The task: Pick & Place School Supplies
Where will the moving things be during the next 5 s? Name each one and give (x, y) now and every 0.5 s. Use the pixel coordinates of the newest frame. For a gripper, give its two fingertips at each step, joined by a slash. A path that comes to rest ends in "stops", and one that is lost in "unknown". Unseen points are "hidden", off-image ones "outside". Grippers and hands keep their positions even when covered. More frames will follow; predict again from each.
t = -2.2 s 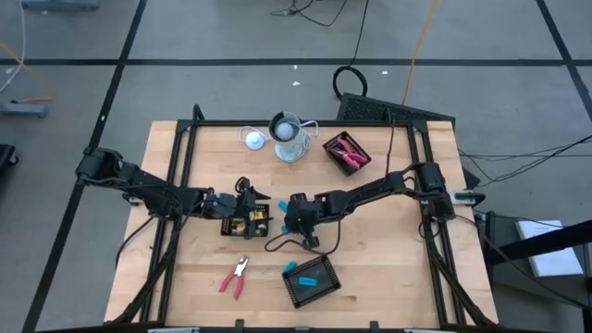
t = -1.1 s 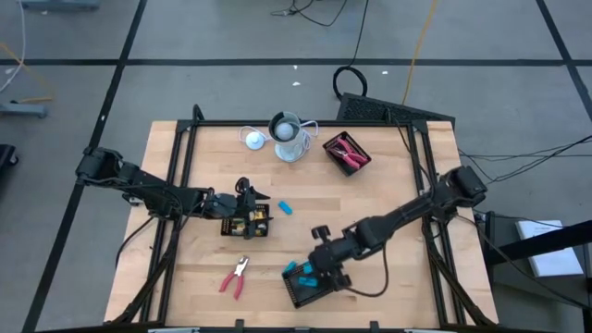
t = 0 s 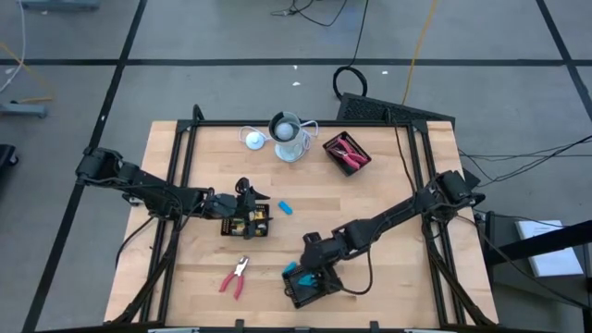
blue eraser: (285, 207) (285, 207) (285, 207) (285, 207) (285, 207) hidden hidden hidden (311, 276) stops
robot's left gripper: (270, 198)/(272, 218) (270, 197)/(272, 217) (262, 192)/(264, 213) (258, 188)/(260, 209) stops
robot's right gripper: (311, 280)/(307, 269) (289, 241)/(287, 230) (282, 212)/(282, 198) (285, 211)/(286, 197) (282, 215)/(283, 202) (286, 215)/(287, 206) (292, 212)/(292, 209) (295, 218)/(295, 214) (308, 258)/(307, 254) (313, 283)/(312, 280) (317, 271)/(316, 268)

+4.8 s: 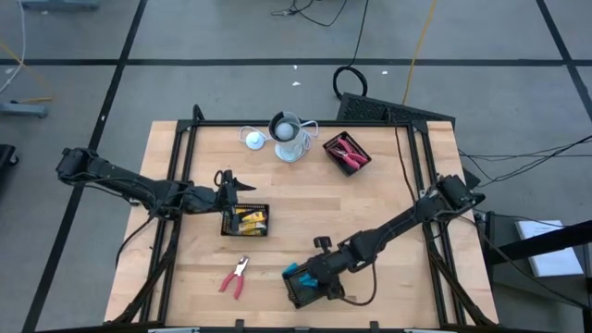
black mesh basket: (311, 281) (309, 274) (311, 271) (312, 275) (313, 277) (314, 277) (314, 277) (314, 277) (314, 277) (317, 271) (320, 265)
blue eraser: (307, 277) hidden hidden hidden hidden (323, 268) (323, 268) (323, 268) hidden hidden hidden
robot's right gripper: (314, 277)/(314, 273) (320, 263)/(320, 260) (318, 270)/(317, 260) (316, 280)/(314, 267) (305, 273)/(302, 260) (281, 258)/(277, 246) (278, 266)/(277, 266) (286, 288)/(286, 288) (304, 280)/(304, 280) (317, 274)/(317, 274) (328, 263)/(328, 263)

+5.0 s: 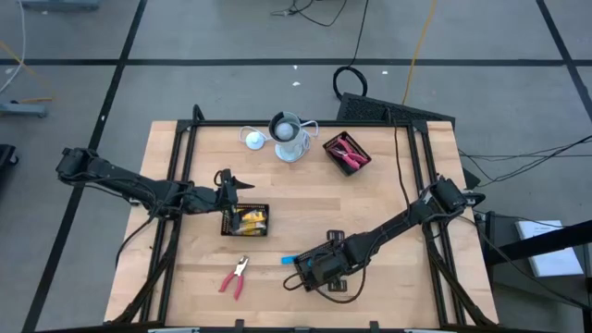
black mesh basket: (320, 265) (317, 252) (318, 226) (325, 216) stops
robot's right gripper: (328, 263)/(328, 263) (335, 244)/(335, 244) (336, 224)/(336, 224) (318, 220)/(318, 218) (300, 257)/(296, 242) (297, 265)/(291, 252) (293, 265)/(286, 252) (290, 259)/(289, 258) (290, 254)/(290, 254) (294, 260)/(294, 259) (293, 267)/(287, 253)

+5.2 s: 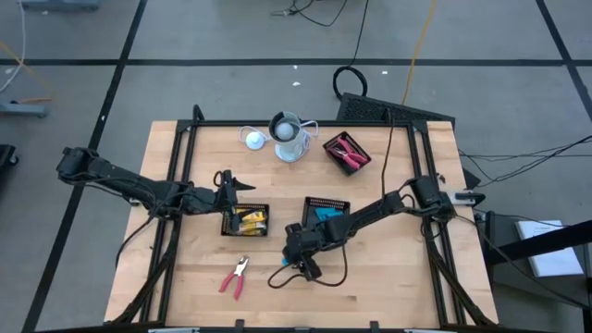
blue eraser: (289, 258) (289, 261) hidden hidden hidden hidden (326, 210) stops
robot's left gripper: (256, 188)/(259, 208) (256, 188)/(259, 208) (256, 188)/(259, 208) (256, 189)/(259, 209) (256, 190)/(259, 211) (256, 198)/(257, 219) (239, 232)/(236, 247) (225, 255)/(228, 272) (226, 275)/(233, 290) (225, 275)/(232, 288) (227, 277)/(227, 278)
robot's right gripper: (293, 268)/(287, 254) (291, 263)/(290, 260) (288, 255)/(287, 253) (308, 228)/(308, 225) (324, 214)/(323, 212) (319, 215)/(318, 200) (310, 230)/(309, 216) (320, 247)/(320, 231) (332, 257)/(331, 242) stops

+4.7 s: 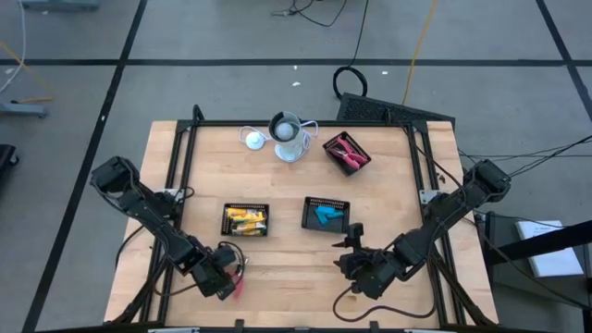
pink-handled pliers: (236, 277) (234, 278) (250, 272) (278, 236) (292, 211) (295, 201) (297, 200) (299, 202) (300, 201) (300, 196) (299, 192)
robot's left gripper: (224, 275)/(230, 283) (227, 277)/(228, 279) (242, 266)/(243, 268) (274, 226)/(274, 228) (289, 205)/(289, 207) (286, 193)/(287, 195) (292, 196)/(292, 198) (295, 198)/(296, 200) (299, 197)/(299, 199) (299, 195)/(299, 197) (300, 179)/(301, 189)
robot's right gripper: (333, 260)/(332, 246) (333, 261)/(332, 246) (328, 263)/(327, 248) (314, 234)/(315, 220) (313, 213)/(315, 200) (314, 201)/(317, 190) (313, 196)/(316, 184) (312, 194)/(314, 183) (311, 196)/(312, 188) (313, 196)/(313, 194) (316, 186)/(316, 185)

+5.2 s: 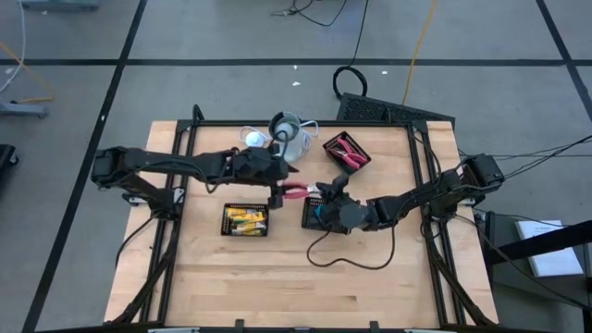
pink-handled pliers: (299, 191) (311, 171) (331, 151) (344, 147) (346, 149) (348, 151) (349, 155) stops
robot's left gripper: (298, 172)/(299, 185) (285, 161)/(287, 177) (274, 170)/(275, 186) (262, 170)/(263, 186) (262, 170)/(263, 186) (262, 171)/(263, 188) (262, 171)/(263, 187) (258, 171)/(259, 187) (240, 166)/(242, 182) (224, 170)/(225, 185) (223, 167)/(225, 182)
robot's right gripper: (316, 185)/(316, 184) (325, 170)/(325, 169) (344, 152)/(344, 150) (360, 149)/(361, 148) (363, 152)/(364, 151) (358, 159)/(362, 148) (356, 164)/(361, 152) (355, 173)/(359, 161) (338, 199)/(338, 186) (360, 201)/(359, 189) (370, 214)/(368, 203)

